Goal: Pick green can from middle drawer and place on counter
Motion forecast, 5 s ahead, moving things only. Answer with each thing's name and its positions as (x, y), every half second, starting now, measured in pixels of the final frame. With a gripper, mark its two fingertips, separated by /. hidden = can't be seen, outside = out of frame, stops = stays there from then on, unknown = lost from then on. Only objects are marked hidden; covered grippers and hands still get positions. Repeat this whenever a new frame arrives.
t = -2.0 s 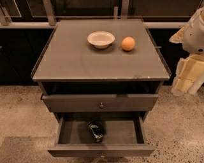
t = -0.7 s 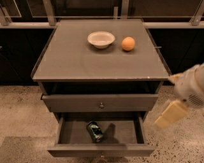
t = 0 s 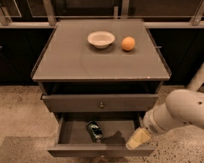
robot gripper: (127, 147)/(134, 135) (127, 147)/(134, 136) (117, 143)/(124, 132) (106, 140)/(113, 129) (105, 140)/(112, 129) (97, 140)/(106, 129) (90, 139)/(101, 128) (88, 140)/(99, 128) (83, 139)/(96, 127) (82, 138)/(96, 126) (82, 137)/(96, 125)

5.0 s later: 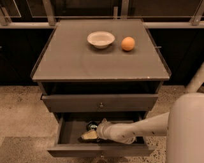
green can: (95, 131) (95, 131) (95, 131) (96, 129) (97, 125) (99, 121) (108, 114) (115, 119) (116, 125) (120, 126) (122, 126)
robot gripper: (82, 137)/(96, 125) (82, 140)/(96, 127) (84, 138)/(97, 128) (87, 135)/(98, 127) (90, 130)/(100, 123) (92, 125)/(102, 118) (103, 118)/(111, 111) (110, 121)/(118, 115) (112, 128)/(119, 122) (115, 129)/(122, 122) (118, 128)/(125, 122)

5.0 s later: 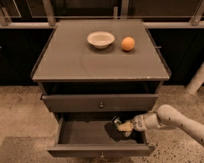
green can: (122, 126) (121, 119) (120, 112) (120, 106) (121, 103) (123, 92) (123, 80) (122, 65) (123, 56) (124, 51) (125, 55)
robot gripper: (118, 128)/(125, 122) (117, 121)/(124, 114) (116, 115)/(122, 106) (115, 109)/(122, 100) (117, 106)/(123, 96) (118, 96)/(125, 85) (117, 85)/(124, 72) (117, 70)/(124, 58) (118, 61)/(125, 50) (119, 56)/(126, 46) (120, 59)/(127, 49)

